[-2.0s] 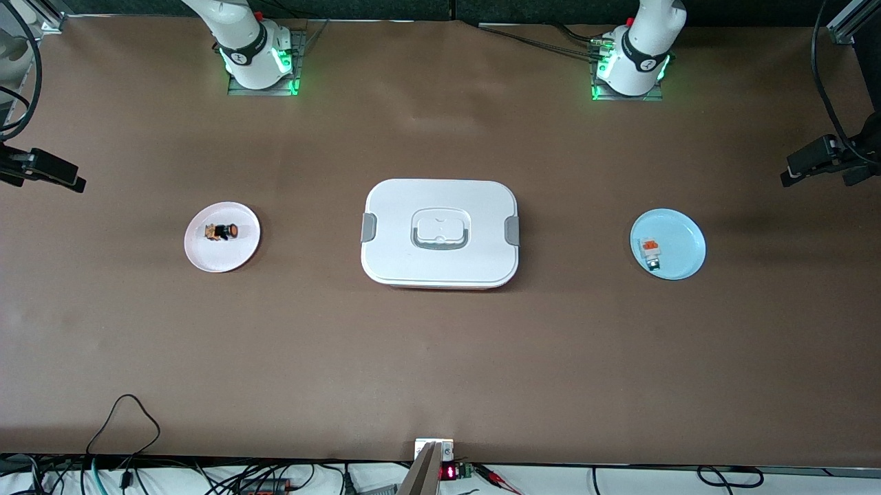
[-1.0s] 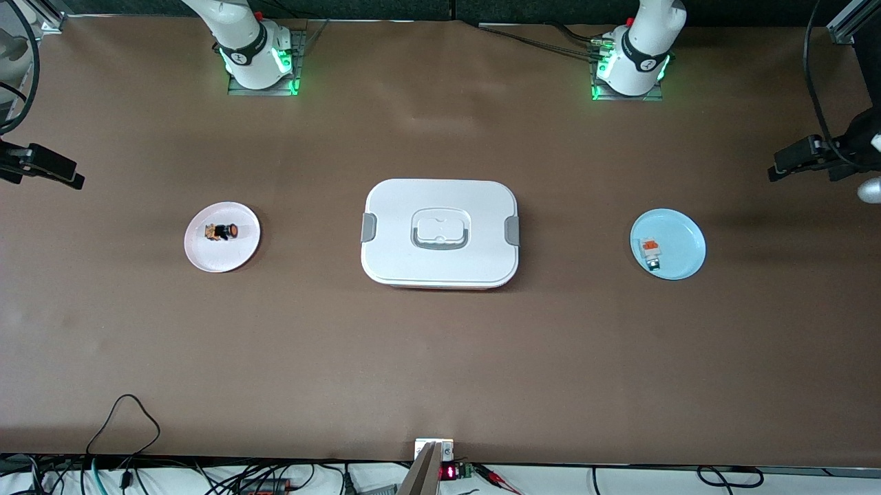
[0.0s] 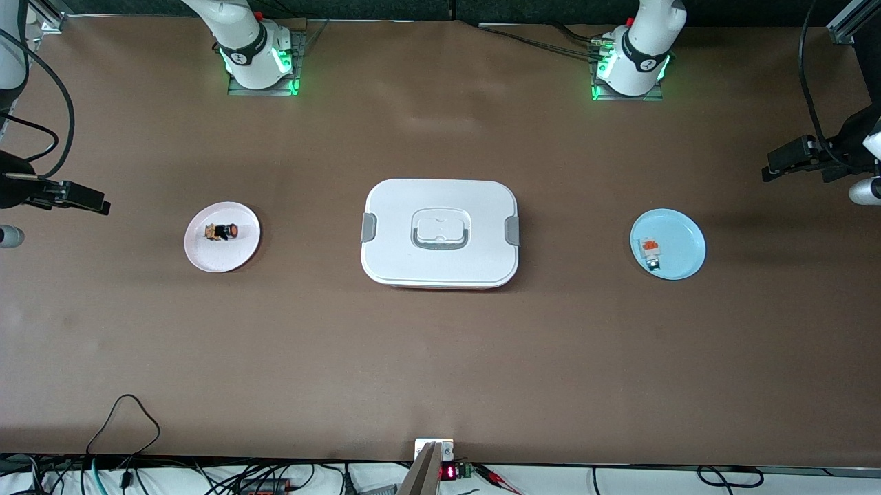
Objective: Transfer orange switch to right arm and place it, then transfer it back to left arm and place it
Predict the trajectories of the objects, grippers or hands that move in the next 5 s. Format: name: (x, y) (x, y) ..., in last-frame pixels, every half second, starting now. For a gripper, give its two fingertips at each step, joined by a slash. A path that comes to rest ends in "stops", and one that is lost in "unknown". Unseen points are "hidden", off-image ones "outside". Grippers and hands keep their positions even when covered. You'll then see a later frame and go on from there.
robot's left gripper: (764, 177)/(821, 178) (764, 182)/(819, 183) (761, 186)/(816, 186) (758, 190)/(812, 190) (761, 191)/(814, 191) (763, 193)/(817, 193) (764, 193)/(818, 193) (767, 193)/(821, 192) stops
robot's right gripper: (56, 208)/(107, 212) (77, 221)/(125, 225) (120, 230)/(163, 234) (155, 225)/(193, 225) (176, 227)/(213, 224) (191, 238)/(226, 235) (207, 236)/(241, 232) (200, 236)/(234, 233) stops

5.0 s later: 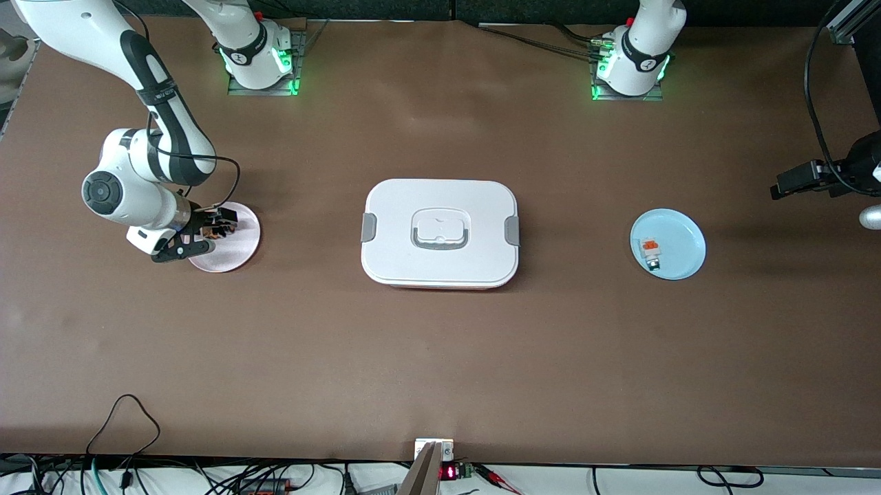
orange and black switch: (222, 231) (222, 231) (222, 231) (222, 231) (222, 231) (200, 245) (203, 253) (231, 252) (268, 243) (326, 226) (389, 209)
robot's left gripper: (773, 194)/(827, 192) (775, 194)/(828, 192) (780, 194)/(834, 192) (778, 195)/(831, 192) (776, 195)/(829, 192) (778, 195)/(831, 192) (777, 195)/(831, 192) (774, 197)/(826, 194) (761, 195)/(810, 193) (731, 177)/(758, 180) (688, 170)/(691, 176)
robot's right gripper: (199, 234)/(233, 226) (203, 233)/(236, 225) (200, 233)/(233, 224) (207, 233)/(231, 226) (210, 235)/(234, 228) (197, 247)/(225, 236) (175, 272)/(205, 253) (219, 277)/(242, 249) (272, 268)/(287, 232) (327, 247)/(336, 210) (409, 224)/(411, 185)

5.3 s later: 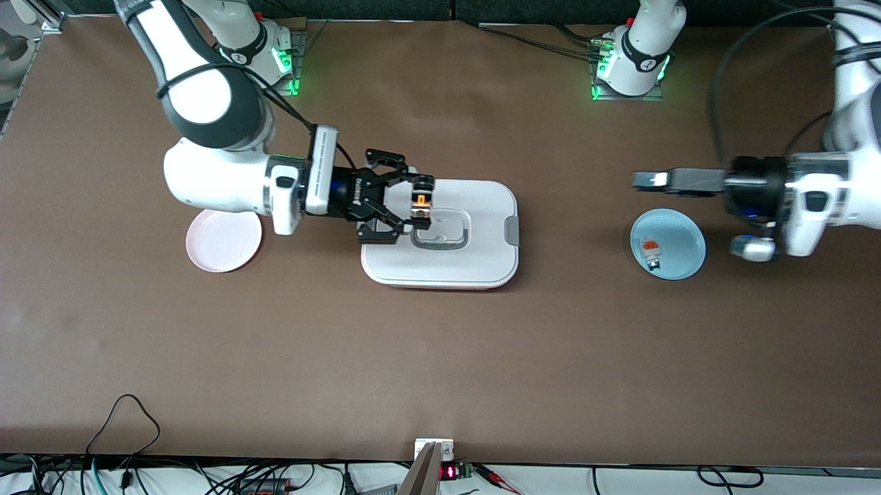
orange and black switch: (421, 201) (468, 197) (477, 195) (479, 194) (479, 194) (479, 194) (479, 194) (480, 195) (523, 218) (568, 239) (622, 244)
robot's left gripper: (634, 178)/(639, 183) (548, 199)/(555, 202) (503, 216)/(515, 218) (479, 208)/(491, 209) (465, 196)/(477, 199) (462, 196)/(469, 198) (462, 195)/(469, 197) (463, 197)/(470, 199) (493, 215)/(504, 218) (553, 234)/(569, 242) (613, 248)/(625, 261)
robot's right gripper: (431, 225)/(433, 185) (477, 221)/(479, 181) (488, 218)/(491, 177) (489, 218)/(491, 177) (489, 218)/(492, 176) (489, 219)/(491, 176) (487, 222)/(491, 172) (473, 234)/(479, 177) (376, 285)/(392, 227) (290, 276)/(302, 219) (239, 248)/(261, 203)

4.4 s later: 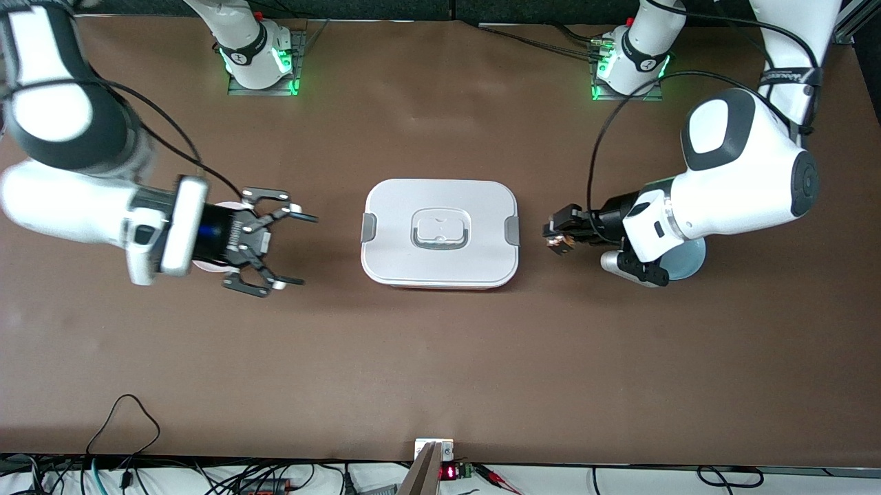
orange and black switch: (559, 238) (613, 243) (661, 250) (677, 267) (686, 263) (681, 259) stops
robot's left gripper: (544, 232)/(559, 239) (604, 245)/(618, 258) (654, 261)/(662, 276) (672, 263)/(679, 279) (684, 259)/(690, 274) (680, 253)/(686, 268) (678, 242)/(693, 275) (711, 247)/(745, 276) (709, 240)/(754, 247) (740, 227)/(787, 223) (752, 205)/(808, 205)
robot's right gripper: (305, 281)/(317, 225) (245, 249)/(264, 201) (201, 242)/(239, 218) (151, 204)/(202, 200) (57, 193)/(109, 202) (28, 188)/(84, 200) (21, 191)/(76, 199) (44, 198)/(94, 204) (36, 184)/(88, 191) (39, 182)/(91, 188) (42, 182)/(95, 188)

